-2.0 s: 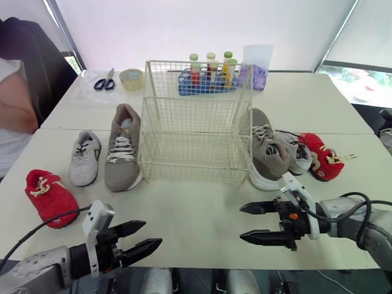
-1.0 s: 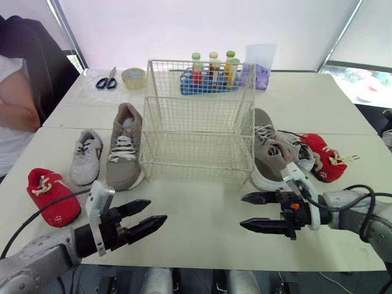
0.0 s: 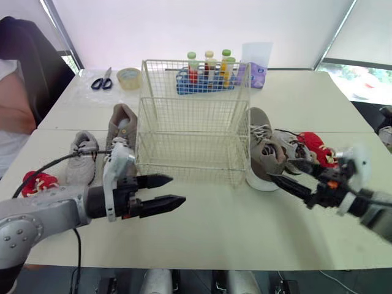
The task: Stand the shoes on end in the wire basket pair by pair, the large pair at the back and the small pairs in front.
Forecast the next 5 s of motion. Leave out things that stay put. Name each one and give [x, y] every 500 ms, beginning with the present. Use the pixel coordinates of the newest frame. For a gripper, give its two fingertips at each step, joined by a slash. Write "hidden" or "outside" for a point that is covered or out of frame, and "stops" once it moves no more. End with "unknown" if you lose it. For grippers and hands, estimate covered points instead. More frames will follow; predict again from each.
white wire basket: [196, 121] [194, 120] [192, 120] [185, 114] [187, 109] [190, 110] [189, 115] stops
large grey sneaker: [266, 151] [264, 150] [262, 149] [259, 148] [258, 148] [258, 148] [258, 148] [258, 148] [259, 147] [262, 142] [266, 138]
large grey sneaker: [123, 150] [121, 149] [119, 149] [114, 149] stops
small white sneaker: [292, 153] [292, 153] [292, 153] hidden hidden hidden hidden hidden [286, 146] stops
left gripper: [173, 178]/[186, 198] [169, 180]/[184, 202] [165, 183]/[181, 206] [164, 180]/[180, 202] [163, 178]/[179, 199] [163, 179]/[180, 199] [165, 181]/[182, 202] [177, 180]/[192, 200] [187, 178]/[201, 199] stops
right gripper: [287, 160]/[267, 174] [253, 161]/[243, 175] [219, 162]/[219, 175] [203, 156]/[203, 164] [205, 150]/[204, 155] [209, 152]/[208, 157] [209, 158]/[208, 163] [262, 143]/[252, 148] [304, 132]/[286, 137] [299, 134]/[283, 139] [295, 136]/[279, 141]

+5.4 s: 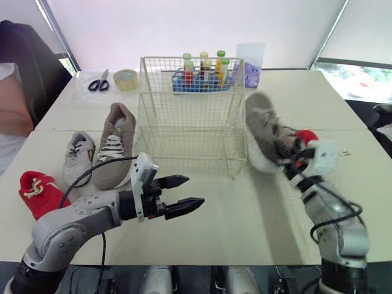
large grey sneaker: [268, 135] [250, 120] [232, 105] [212, 152] [207, 173] [211, 168] [214, 129] [216, 84] [219, 48] [226, 28] [233, 7]
left gripper: [189, 178]/[205, 200] [149, 159]/[160, 174] [110, 140]/[116, 148] [104, 124]/[106, 130] [128, 156]/[135, 175] [144, 172]/[154, 184] [158, 149]/[167, 156] [171, 119]/[179, 121] [175, 103]/[183, 104] [165, 107]/[175, 112] [155, 111]/[166, 121]
right gripper: [292, 138]/[276, 142] [290, 107]/[280, 116] [287, 76]/[284, 90] [274, 109]/[279, 124] [269, 127]/[276, 142] [271, 126]/[280, 141] [267, 105]/[271, 116] [261, 81]/[258, 86] [259, 56]/[252, 57] [264, 31]/[256, 31] [269, 5]/[260, 5]

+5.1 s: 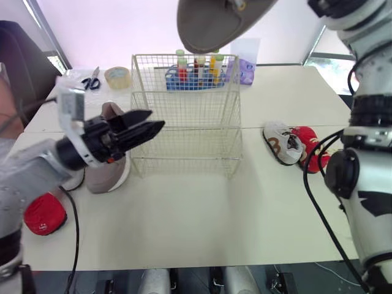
large grey sneaker: [234, 3] [221, 27] [216, 44] [218, 66] [221, 72] [221, 72] [222, 72] [225, 73] stops
large grey sneaker: [111, 149] [111, 149] [111, 149] [111, 149] [111, 149] [111, 149] [112, 148] [110, 133] [88, 68] [105, 19] [156, 32]
small white sneaker: [73, 160] [73, 160] [73, 160] [73, 160] [73, 160] [73, 160] [73, 160] [74, 160] [77, 157] stops
left gripper: [153, 111]/[165, 123] [124, 121]/[139, 138] [119, 111]/[134, 128] [120, 112]/[135, 126] [88, 110]/[107, 119] [61, 116]/[86, 124] [93, 128]/[110, 137] [96, 116]/[110, 125] [47, 44]/[77, 58] [58, 3]/[88, 7] [126, 10]/[148, 15]
right gripper: [269, 0]/[260, 0] [241, 10]/[231, 23] [231, 30]/[220, 49] [245, 20]/[230, 45] [272, 21]/[260, 49] [238, 93]/[251, 135] [218, 148]/[230, 188] [223, 131]/[221, 167] [234, 121]/[229, 154] [253, 101]/[245, 134] [275, 97]/[263, 128]

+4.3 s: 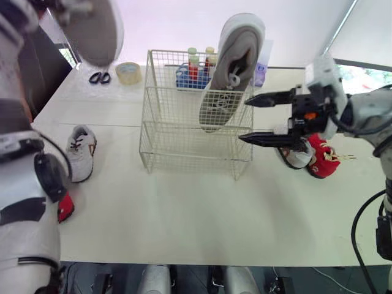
large grey sneaker: [85, 13] [136, 26] [177, 39] [178, 49] [177, 62] [180, 66] [181, 69] [177, 71] [175, 72] [175, 72] [173, 70]
small white sneaker: [292, 147] [292, 147] [292, 147] [292, 147] [292, 147] [292, 147] [292, 147] [290, 147] [288, 146] [286, 145] [311, 102]
left gripper: [31, 0]/[64, 3] [99, 7]/[124, 12] [154, 14]/[173, 24] [152, 24]/[177, 43] [138, 37]/[172, 56] [136, 87]/[163, 105] [152, 137]/[173, 157] [181, 169]/[200, 193] [184, 170]/[203, 196] [181, 170]/[199, 196] [172, 150]/[189, 173]
right gripper: [244, 102]/[238, 137] [266, 99]/[256, 130] [283, 95]/[270, 125] [278, 95]/[266, 123] [276, 93]/[263, 120] [291, 80]/[271, 101] [308, 96]/[283, 107] [317, 139]/[290, 142] [307, 152]/[282, 156] [297, 151]/[284, 153] [323, 108]/[314, 111]

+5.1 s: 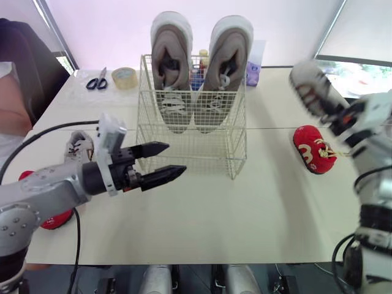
small white sneaker: [317, 91] [290, 67] [238, 131] [216, 155] [205, 138] [200, 85] [208, 68] [214, 73] [230, 69] [233, 85] [227, 108]
left gripper: [170, 145]/[187, 167] [136, 103]/[148, 111] [167, 127]/[174, 137] [179, 148]/[188, 157] [170, 143]/[181, 149] [169, 105]/[177, 105] [178, 93]/[186, 91] [184, 104]/[194, 102] [170, 124]/[184, 134] [160, 143]/[175, 159] [156, 144]/[171, 159]
right gripper: [331, 98]/[321, 101] [328, 60]/[323, 72] [271, 113]/[275, 126] [246, 134]/[253, 146] [255, 98]/[258, 130] [253, 84]/[247, 103] [240, 88]/[238, 74] [239, 77]/[237, 61] [252, 61]/[246, 63] [252, 71]/[244, 82] [240, 81]/[233, 100]

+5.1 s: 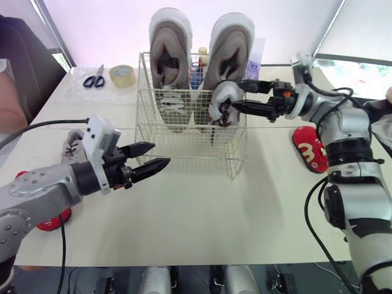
small white sneaker: [75, 159] [75, 159] [75, 159] [73, 160] [74, 159] [74, 157] [77, 151] [82, 145] [77, 128] [61, 76] [59, 42]
left gripper: [155, 145]/[171, 159] [155, 148]/[170, 162] [28, 109]/[51, 110] [41, 137]/[63, 139] [60, 152]/[76, 155] [70, 152]/[68, 163] [75, 146]/[71, 158] [80, 141]/[78, 152] [74, 124]/[75, 138] [54, 70]/[60, 100] [48, 31]/[59, 77]
right gripper: [238, 83]/[231, 104] [257, 78]/[251, 101] [209, 115]/[222, 159] [196, 139]/[204, 179] [192, 144]/[195, 182] [196, 138]/[196, 174] [196, 131]/[193, 165] [199, 127]/[195, 159] [202, 121]/[198, 152] [217, 101]/[213, 129] [232, 81]/[228, 107]

